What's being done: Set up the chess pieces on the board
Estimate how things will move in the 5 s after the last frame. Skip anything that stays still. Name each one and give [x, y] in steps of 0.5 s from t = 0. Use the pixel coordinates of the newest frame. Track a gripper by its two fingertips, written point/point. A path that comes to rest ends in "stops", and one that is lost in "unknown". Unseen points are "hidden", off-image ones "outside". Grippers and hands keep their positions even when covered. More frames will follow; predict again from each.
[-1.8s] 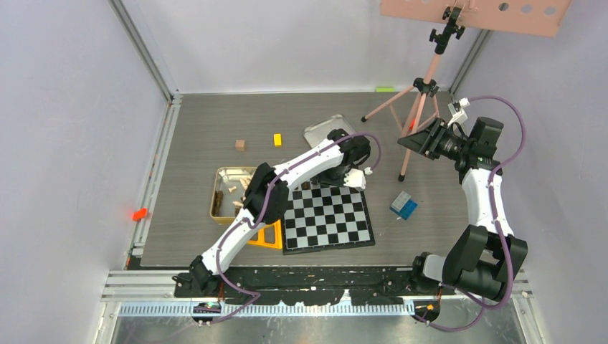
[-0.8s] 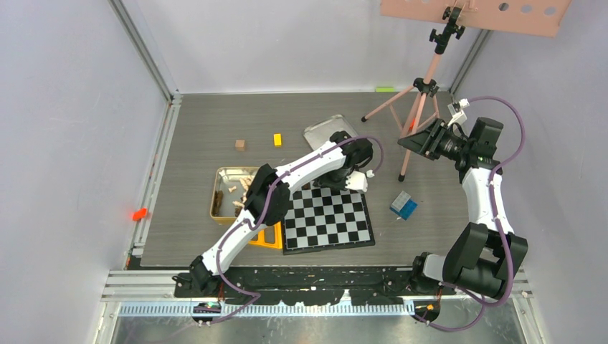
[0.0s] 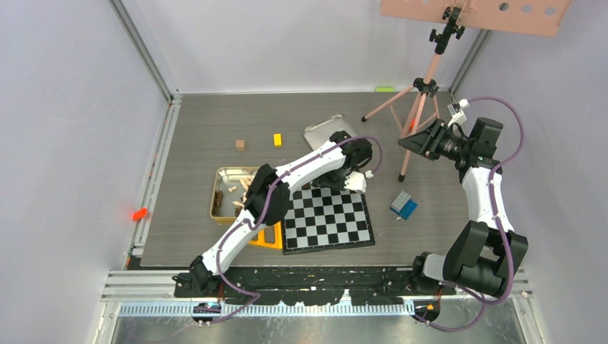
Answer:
robot's left gripper: [315, 182]/[314, 186] [315, 181]/[313, 187] [317, 168]/[317, 175] [285, 163]/[288, 171] [246, 161]/[255, 170] [233, 165]/[244, 172] [235, 164]/[245, 170] [235, 163]/[246, 169] [235, 163]/[246, 170] [233, 167]/[244, 174] [231, 182]/[241, 189]
robot's right gripper: [400, 141]/[404, 144] [400, 141]/[404, 144] [401, 142]/[405, 145] [397, 144]/[401, 147] [340, 168]/[347, 163] [319, 184]/[324, 178] [318, 189]/[322, 184] [315, 188]/[319, 183] [314, 189]/[318, 184] [316, 185]/[321, 178] [335, 167]/[341, 160]

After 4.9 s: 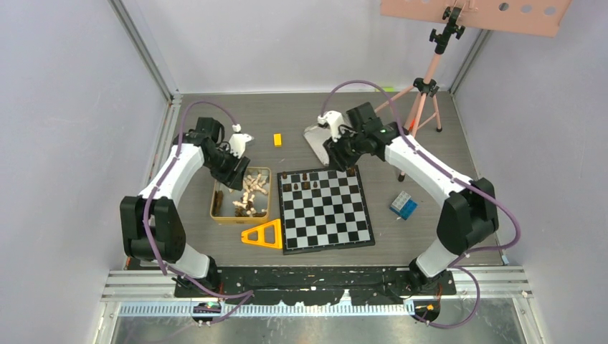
robot's left gripper: [232, 181]/[241, 188] [225, 187]/[232, 194] [233, 192]/[239, 201] [238, 193]/[244, 201] [243, 196]/[248, 202] [237, 184]/[245, 191] [222, 185]/[231, 195] [220, 189]/[228, 201] [223, 195]/[230, 205] [228, 189]/[237, 199] [223, 194]/[232, 204]
robot's right gripper: [331, 168]/[337, 160] [345, 178]/[351, 172] [345, 179]/[351, 174] stops

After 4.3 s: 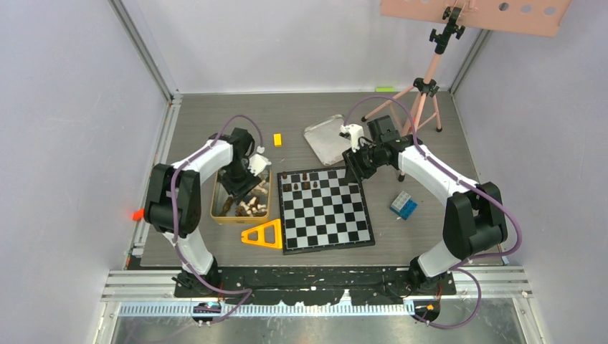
dark brown chess piece: [227, 204] [226, 205] [224, 206] [224, 201] [240, 193] [267, 185] [279, 180] [279, 181] [286, 175] hidden hidden
robot's left gripper: [230, 194]/[238, 203] [225, 193]/[234, 203] [220, 199]/[229, 207] [222, 201]/[226, 204] [240, 181]/[243, 184] [272, 183]/[274, 187] stops
robot's right gripper: [346, 181]/[352, 176] [346, 182]/[352, 177] [346, 182]/[351, 177] [346, 183]/[352, 178] [332, 168]/[336, 162] [293, 177]/[298, 172] [279, 179]/[284, 176] [278, 181]/[280, 180] [285, 173]/[287, 172] [321, 157]/[324, 155] [338, 164]/[341, 161]

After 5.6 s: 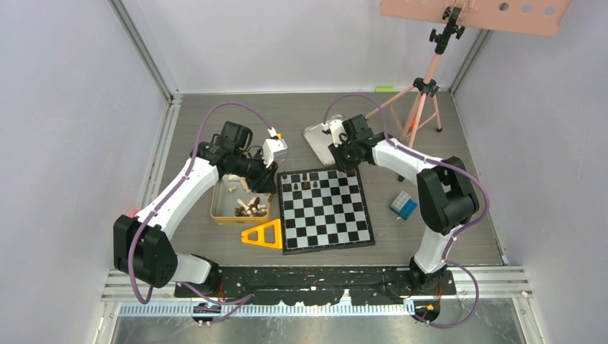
tall dark brown chess piece: [271, 198] [271, 198] [271, 198] [271, 198] [270, 199] [283, 171] [296, 147] [301, 148] [306, 149] [316, 151] [326, 159]
robot's left gripper: [275, 187]/[277, 190] [275, 187]/[277, 190] [275, 187]/[277, 190] [275, 187]/[276, 191] [274, 187]/[276, 191] [283, 162]/[286, 164] [293, 139]/[296, 138] [300, 143]/[303, 141] [299, 147]/[304, 142] [282, 149]/[293, 147] [241, 148]/[255, 153]
robot's right gripper: [338, 169]/[342, 166] [340, 172]/[343, 169] [339, 172]/[343, 170] [338, 173]/[343, 169] [336, 170]/[344, 163] [312, 156]/[321, 149] [303, 155]/[312, 150] [302, 155]/[309, 153] [306, 154]/[308, 153] [321, 163]/[323, 161] [329, 163]/[331, 161]

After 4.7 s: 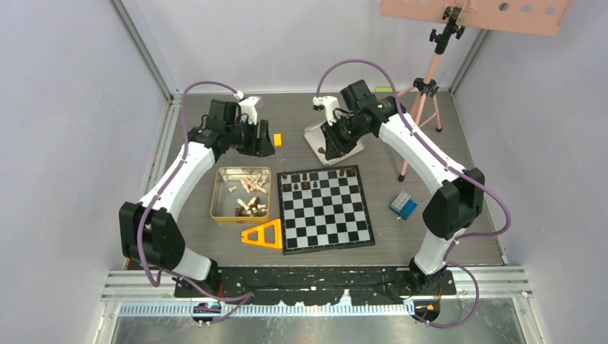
tall dark brown chess piece: [323, 152] [329, 165] [332, 168] hidden hidden hidden hidden hidden hidden hidden hidden
robot's left gripper: [261, 148]/[274, 150] [235, 152]/[249, 159] [226, 156]/[245, 166] [223, 156]/[243, 167] stops
robot's right gripper: [327, 158]/[329, 157] [333, 170]/[334, 168] [335, 172]/[336, 169] [333, 171]/[334, 168] [332, 167]/[333, 165] [329, 172]/[330, 169] [329, 173]/[330, 169] [329, 175]/[330, 171] stops

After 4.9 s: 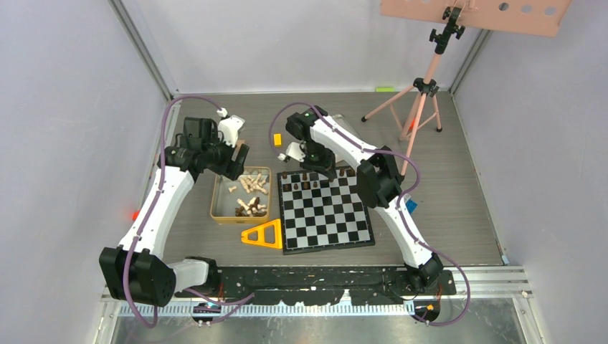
robot's left gripper: [223, 160]/[242, 170] [222, 160]/[242, 170] [222, 160]/[242, 170] [221, 159]/[242, 170] [221, 159]/[242, 170] [221, 159]/[242, 170] [225, 168]/[243, 180] [241, 193]/[253, 206] [214, 182]/[232, 195] [209, 190]/[219, 197] [216, 175]/[217, 176]
robot's right gripper: [332, 178]/[333, 175] [329, 175]/[330, 172] [324, 171]/[325, 168] [324, 173]/[325, 170] [324, 175]/[325, 172] [322, 178]/[325, 167] [322, 171]/[328, 160] [337, 170]/[343, 160] [346, 175]/[354, 166] [347, 179]/[354, 170] [351, 181]/[358, 174]

